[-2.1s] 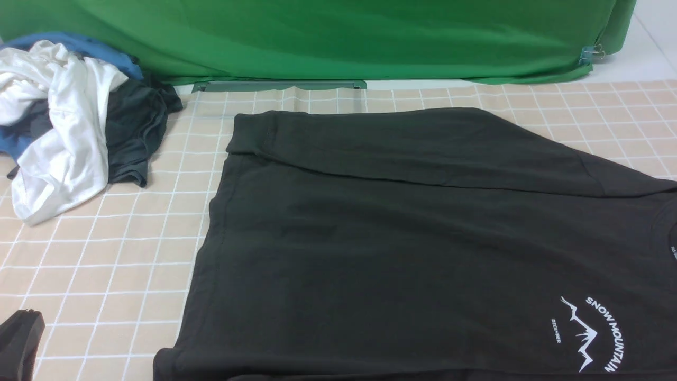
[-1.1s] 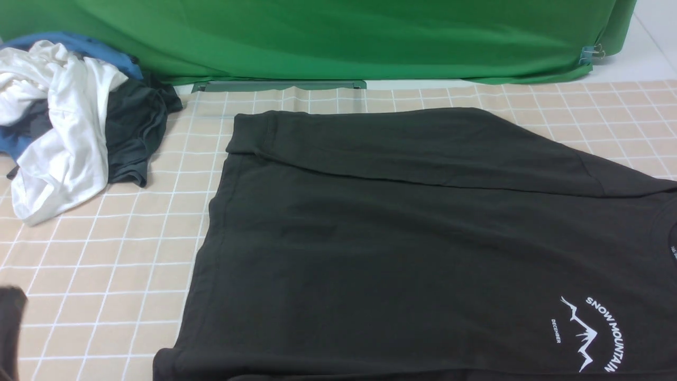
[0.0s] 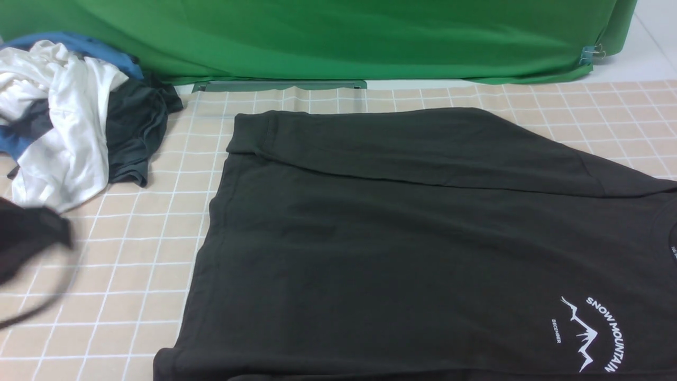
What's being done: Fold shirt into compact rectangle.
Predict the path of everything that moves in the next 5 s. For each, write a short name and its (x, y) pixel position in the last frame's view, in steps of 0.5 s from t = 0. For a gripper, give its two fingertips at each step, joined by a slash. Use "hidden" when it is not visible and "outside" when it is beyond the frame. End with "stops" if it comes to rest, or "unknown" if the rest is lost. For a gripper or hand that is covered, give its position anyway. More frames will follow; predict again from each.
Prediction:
robot's left gripper: (59, 231)/(61, 231) outside outside (188, 376)/outside outside outside (196, 375)/(198, 376) outside outside outside outside

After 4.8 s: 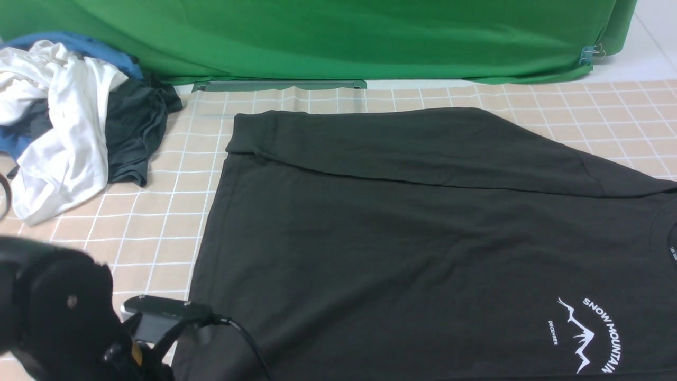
robot's left gripper: outside (195, 355)/(198, 356) (178, 261)/(181, 262) (180, 217)/(183, 218) (167, 198)/(194, 206) (254, 322)/(255, 322) outside outside (239, 360)/(240, 361) (209, 120)/(211, 119) (226, 140)/(256, 139)
robot's right gripper: outside outside outside outside outside outside/(625, 378) outside outside outside outside outside

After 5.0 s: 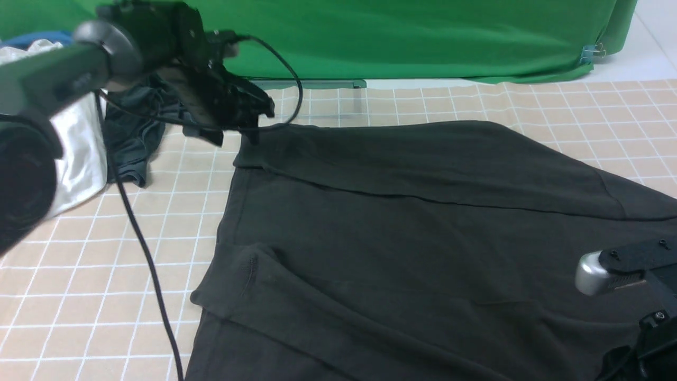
robot's left gripper: (226, 140)/(256, 139) (243, 159)/(251, 159) (239, 134)/(242, 134) (217, 120)/(220, 120) (201, 247)/(204, 248) (197, 285)/(216, 287) (211, 189)/(217, 190) outside outside outside outside
robot's right gripper: outside (585, 380)/(614, 372) (582, 377)/(611, 369) (578, 365)/(606, 357) (576, 359)/(605, 350) (589, 314)/(618, 304) outside outside outside outside outside

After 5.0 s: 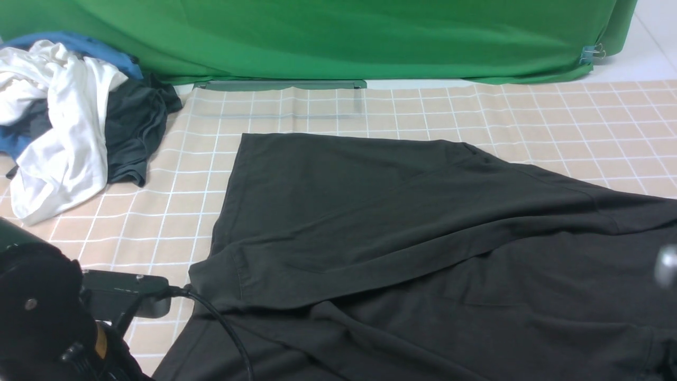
dark long-sleeve shirt: (432, 270) (432, 270) (432, 270) (434, 265) (428, 239) (436, 220) stops
robot's left gripper: outside outside outside (167, 305)/(170, 305) (177, 174)/(180, 173) (209, 119)/(210, 118) (236, 149)/(240, 149) (233, 177)/(273, 179) (237, 196)/(256, 198) (231, 156)/(234, 156) (215, 143)/(218, 144)
robot's right gripper: outside outside outside outside/(604, 379) (608, 253)/(613, 249) (560, 186)/(564, 184) (546, 181)/(575, 170) (560, 170)/(592, 158) (561, 171)/(593, 160) (531, 175)/(555, 162) (468, 176)/(491, 152)

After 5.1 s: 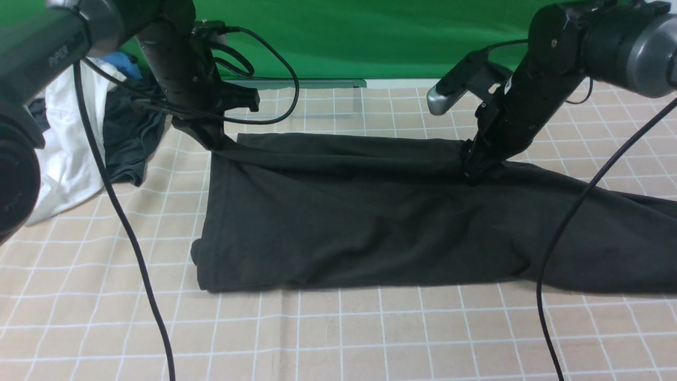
dark long-sleeve shirt: (434, 217) (432, 210) (429, 190) (432, 200) stops
robot's left gripper: (215, 143)/(218, 143) (216, 115)/(219, 115) (214, 100)/(216, 100) (207, 80)/(226, 81) (254, 167)/(255, 167) (265, 232)/(266, 232) (265, 231)/(266, 232) (265, 233)/(266, 233) (257, 183)/(258, 184) (238, 235)/(239, 236) (231, 202)/(232, 202)
robot's right gripper: (467, 180)/(490, 156) (473, 165)/(476, 162) (460, 118)/(463, 116) (477, 105)/(497, 89) outside outside outside outside outside outside outside

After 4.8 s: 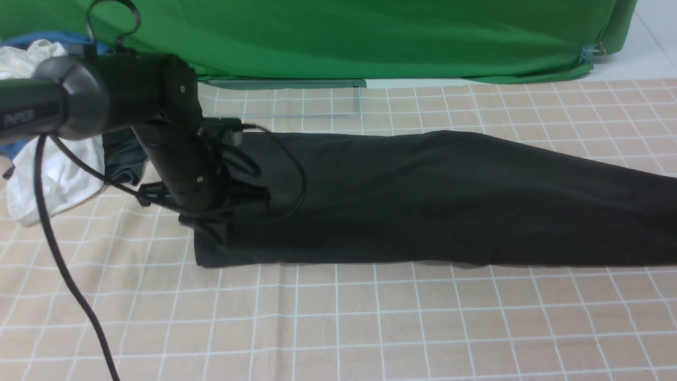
dark long-sleeve shirt: (434, 201) (434, 201) (434, 201) (434, 201) (436, 195) (410, 193) (363, 197) (334, 200) stops
robot's left gripper: (226, 239)/(228, 239) (204, 238)/(205, 238) (187, 205)/(188, 205) (151, 142)/(152, 142) (144, 141)/(146, 141) (160, 135)/(162, 134) (162, 130)/(164, 130) (163, 126)/(165, 126) (222, 120)/(223, 119) (296, 145)/(298, 145) (267, 217)/(269, 217)
robot's right gripper: outside outside outside (675, 231)/outside outside (504, 31)/(509, 33) (267, 124)/(272, 124) (202, 176)/(237, 172) (359, 66)/(361, 65) (423, 186)/(426, 185) (424, 213)/(426, 212)

